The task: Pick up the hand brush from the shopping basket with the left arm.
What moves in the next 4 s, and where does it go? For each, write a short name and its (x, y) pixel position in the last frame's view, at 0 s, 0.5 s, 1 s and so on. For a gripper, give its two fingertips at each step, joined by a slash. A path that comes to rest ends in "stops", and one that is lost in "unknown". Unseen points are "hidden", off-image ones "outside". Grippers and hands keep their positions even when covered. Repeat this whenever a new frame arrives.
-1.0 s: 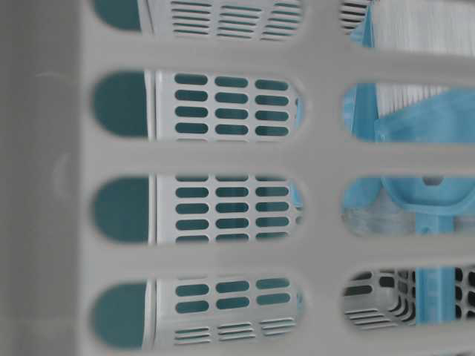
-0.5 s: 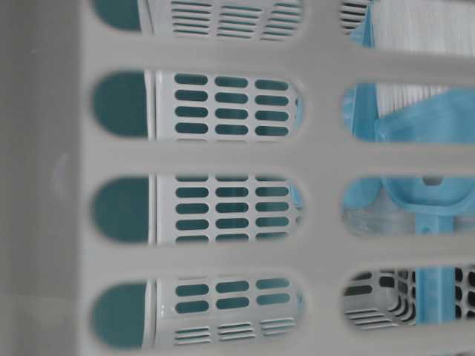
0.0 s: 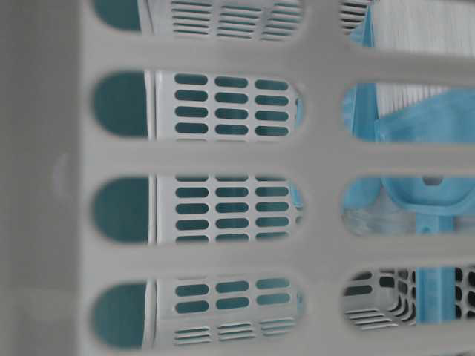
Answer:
blue hand brush: (433, 145) (433, 145) (433, 145) (433, 145) (433, 145) (425, 144) (381, 138) hidden hidden
black robot gripper: outside (163, 267)/(150, 280) (296, 271)/(301, 288) (424, 281)/(419, 285) (474, 291)/(469, 282) (474, 291)/(466, 283) (459, 291)/(446, 285) outside outside

